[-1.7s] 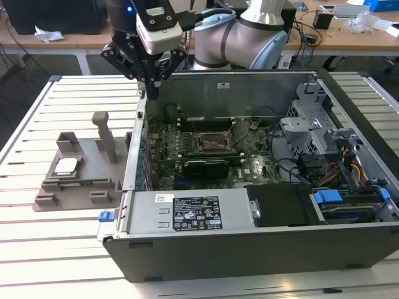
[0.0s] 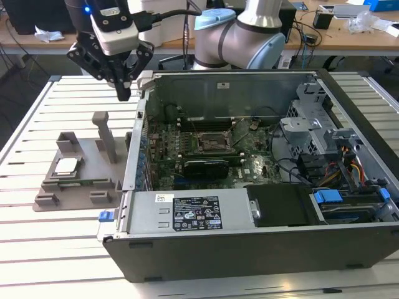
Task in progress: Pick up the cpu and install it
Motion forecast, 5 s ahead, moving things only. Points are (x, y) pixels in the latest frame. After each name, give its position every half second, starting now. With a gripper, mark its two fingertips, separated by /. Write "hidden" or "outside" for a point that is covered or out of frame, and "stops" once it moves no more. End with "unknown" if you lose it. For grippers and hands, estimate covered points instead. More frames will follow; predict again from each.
gripper: (126, 98)/(126, 98) (120, 98)/(119, 98) (111, 98)/(111, 98) (104, 98)/(103, 98) (95, 96)/(95, 96) (84, 95)/(83, 95) (72, 95)/(72, 95) (57, 94)/(56, 94) (43, 94)/(42, 94) (33, 94)/(33, 94) (30, 94)/(29, 94)

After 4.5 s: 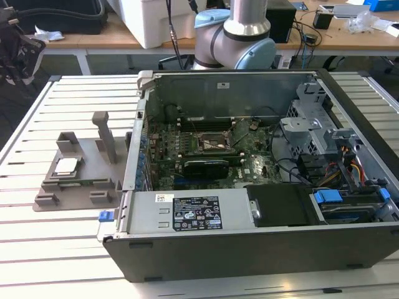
gripper: (33, 94)/(33, 94) (30, 94)/(29, 94) (30, 94)/(29, 94) (30, 94)/(29, 94) (33, 94)/(26, 94) (41, 93)/(17, 93) (43, 94)/(11, 94) (43, 94)/(11, 95) (43, 95)/(11, 96) (45, 98)/(13, 99) (47, 102)/(15, 103)

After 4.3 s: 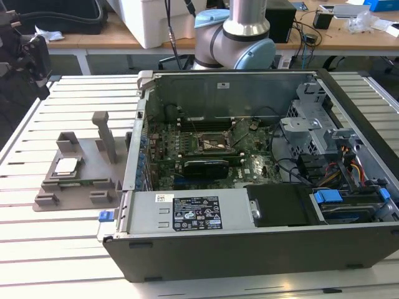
gripper: (44, 97)/(12, 98) (46, 100)/(14, 101) (48, 104)/(16, 105) (49, 106)/(18, 107) (50, 108)/(19, 109) (51, 110)/(20, 111) (52, 113)/(22, 113) (53, 114)/(23, 115) (54, 117)/(24, 117) (55, 119)/(26, 120) (56, 122)/(27, 122)

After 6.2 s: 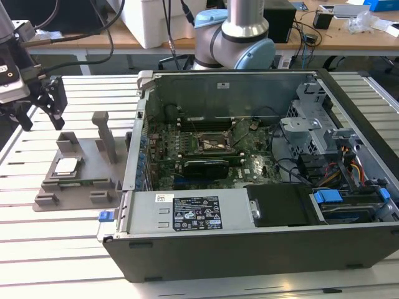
gripper: (59, 127)/(30, 128) (60, 129)/(32, 130) (61, 131)/(33, 132) (62, 133)/(34, 133) (62, 134)/(34, 134) (63, 135)/(35, 136) (64, 137)/(36, 138) (65, 139)/(38, 140) (66, 142)/(39, 143) (68, 146)/(42, 147) (70, 149)/(44, 150)

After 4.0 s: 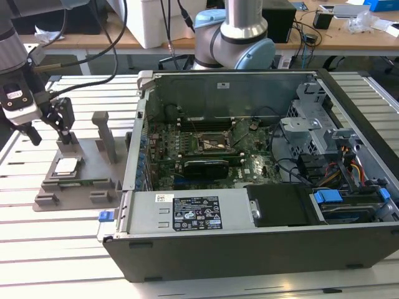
gripper: (66, 142)/(39, 143) (68, 146)/(42, 147) (70, 149)/(44, 150) (72, 152)/(45, 153) (74, 156)/(48, 158) (76, 161)/(51, 162) (78, 164)/(53, 166) (78, 166)/(53, 168) (79, 167)/(54, 168) stops

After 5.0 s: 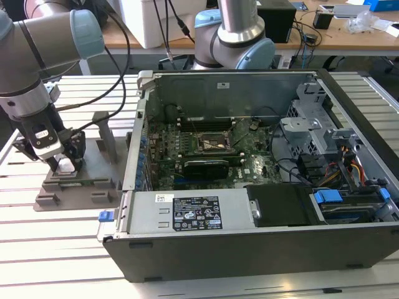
silver square CPU: (67, 166) (66, 165) (65, 162) (61, 154) (57, 147) (54, 141) (51, 136) (49, 132) (46, 127) (42, 121) (34, 107)
gripper: (77, 168)/(57, 169) (77, 168)/(57, 169) (75, 163)/(55, 165) (71, 155)/(50, 156) (68, 147)/(47, 149) (67, 143)/(45, 144) (64, 138)/(42, 139) (62, 133)/(39, 134) (60, 128)/(37, 130) (57, 123)/(34, 125) (51, 110)/(26, 111)

